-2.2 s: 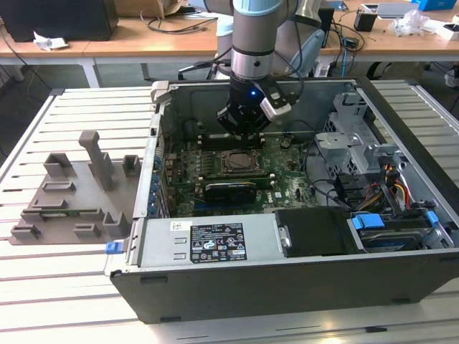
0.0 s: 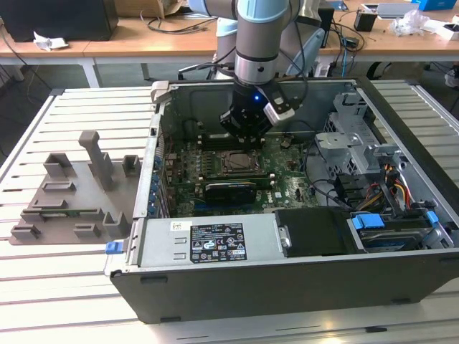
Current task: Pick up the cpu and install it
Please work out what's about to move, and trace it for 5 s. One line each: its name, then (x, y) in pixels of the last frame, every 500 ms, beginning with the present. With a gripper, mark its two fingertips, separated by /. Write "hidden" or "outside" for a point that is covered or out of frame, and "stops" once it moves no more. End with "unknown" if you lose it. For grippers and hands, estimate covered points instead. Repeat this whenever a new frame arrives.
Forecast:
gripper: (247, 151)/(247, 151) (247, 150)/(247, 150) (247, 150)/(247, 150) (248, 155)/(248, 156) (249, 160)/(249, 160) (249, 153)/(249, 153) (250, 149)/(249, 149) (250, 145)/(250, 145) (250, 142)/(250, 142) (250, 139)/(250, 139) (251, 134)/(250, 134)

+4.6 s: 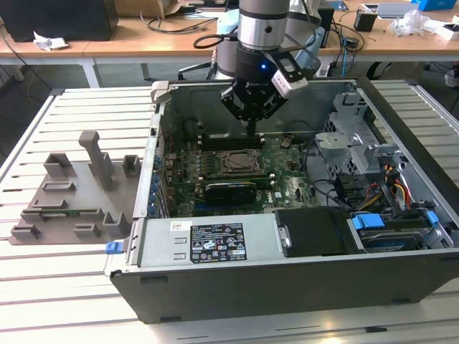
gripper: (250, 138)/(250, 138) (251, 134)/(250, 134) (251, 130)/(251, 130) (251, 126)/(251, 126) (252, 120)/(251, 120) (252, 114)/(252, 114) (252, 109)/(252, 109) stops

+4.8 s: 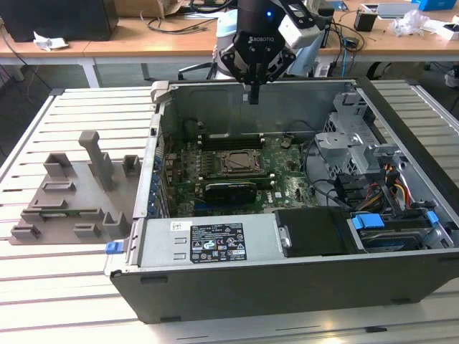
gripper: (253, 108)/(252, 108) (253, 110)/(253, 110) (253, 114)/(253, 114) (253, 117)/(253, 117) (253, 118)/(253, 118) (253, 121)/(253, 121) (253, 125)/(253, 125) (253, 129)/(253, 129) (253, 134)/(253, 134) (253, 139)/(253, 139) (252, 134)/(252, 134)

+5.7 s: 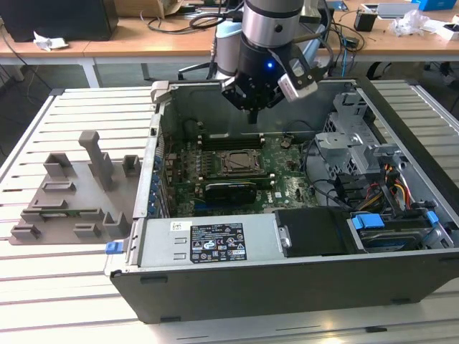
gripper: (251, 125)/(251, 125) (251, 123)/(251, 123) (251, 123)/(251, 123) (251, 125)/(251, 125) (251, 126)/(251, 126) (251, 129)/(251, 129) (251, 130)/(251, 130) (251, 132)/(250, 132) (251, 134)/(250, 134) (250, 138)/(250, 138) (251, 146)/(251, 146)

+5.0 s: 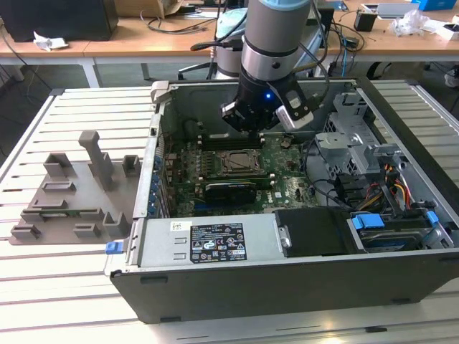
metal CPU socket lever: (257, 163) (254, 163) (251, 163) (248, 165) (245, 167) (242, 169) (240, 171) stops
gripper: (251, 146)/(251, 146) (250, 155)/(249, 155) (241, 163)/(241, 163) (236, 167)/(235, 167) (231, 172)/(230, 172) (229, 175)/(229, 175) (224, 176)/(224, 176) (221, 177)/(221, 177) stops

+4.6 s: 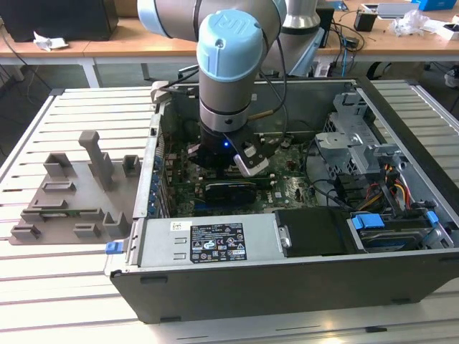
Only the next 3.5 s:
gripper: (220, 175)/(220, 175) (221, 174)/(220, 174) (223, 172)/(223, 172) (236, 164)/(236, 164) (239, 163)/(239, 163) (241, 161)/(241, 161) (242, 158)/(241, 158) (243, 152)/(242, 152)

